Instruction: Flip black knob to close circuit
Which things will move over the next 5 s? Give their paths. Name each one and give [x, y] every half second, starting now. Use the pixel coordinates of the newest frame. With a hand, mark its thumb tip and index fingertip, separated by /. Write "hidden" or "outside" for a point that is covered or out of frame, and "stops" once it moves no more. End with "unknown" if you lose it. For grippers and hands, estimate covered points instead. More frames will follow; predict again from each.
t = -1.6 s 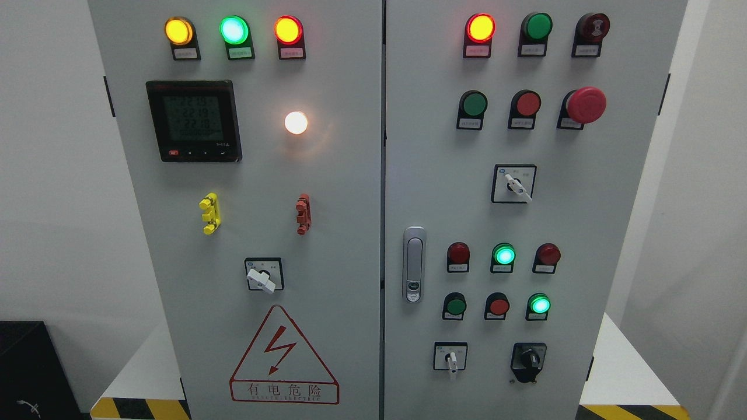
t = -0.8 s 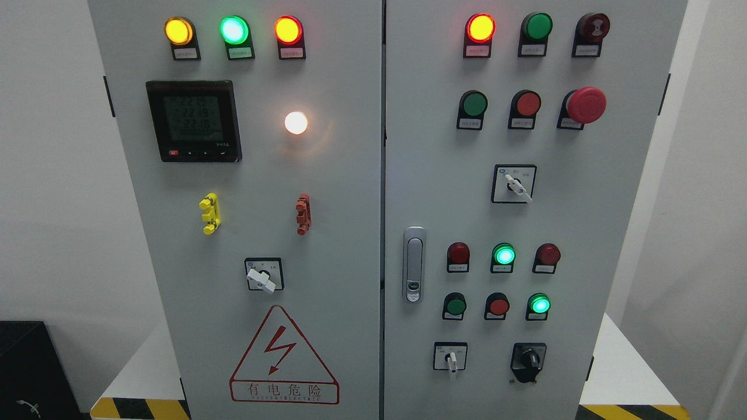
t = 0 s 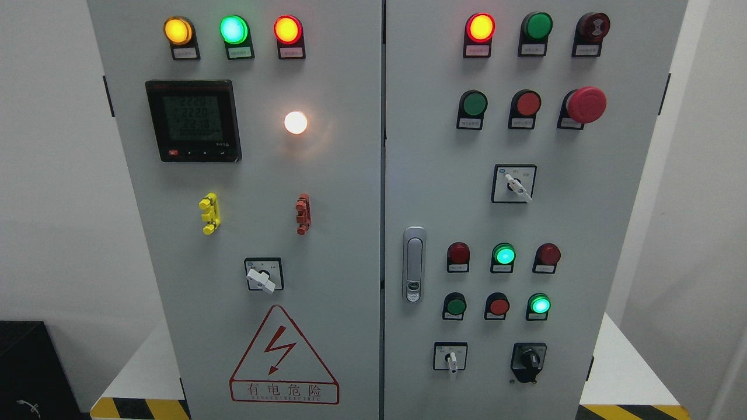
five-fingered robot hand: outside outside outside outside outside outside outside outside [516, 413]/[558, 419] [519, 397]/[557, 417] [521, 383]/[558, 412]

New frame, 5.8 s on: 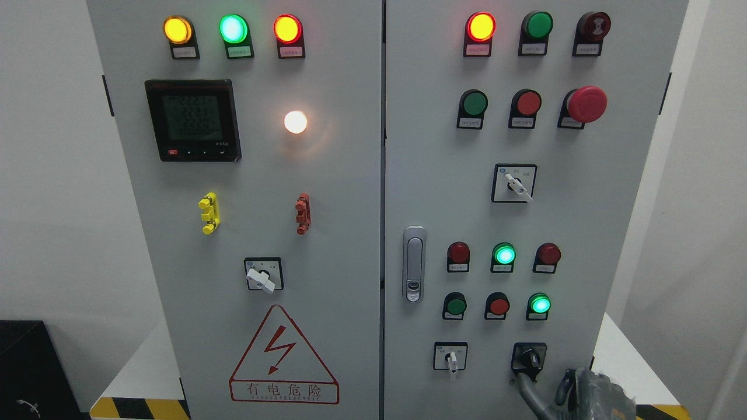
five-fingered robot hand: [521, 375]/[559, 401] [522, 374]/[561, 400] [524, 373]/[564, 399] [528, 373]/[567, 399] [531, 374]/[569, 398] [535, 375]/[571, 396] [536, 376]/[573, 396] [536, 375]/[572, 396] [528, 372]/[566, 397] [517, 377]/[554, 401] [509, 393]/[543, 411]

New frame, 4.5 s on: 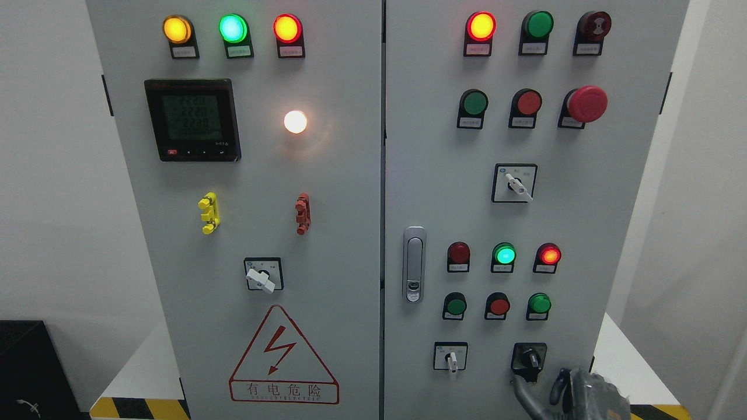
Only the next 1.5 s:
five-fingered robot hand: [517, 377]/[553, 401] [509, 393]/[543, 412] [519, 401]/[533, 396] [533, 417]/[547, 397]

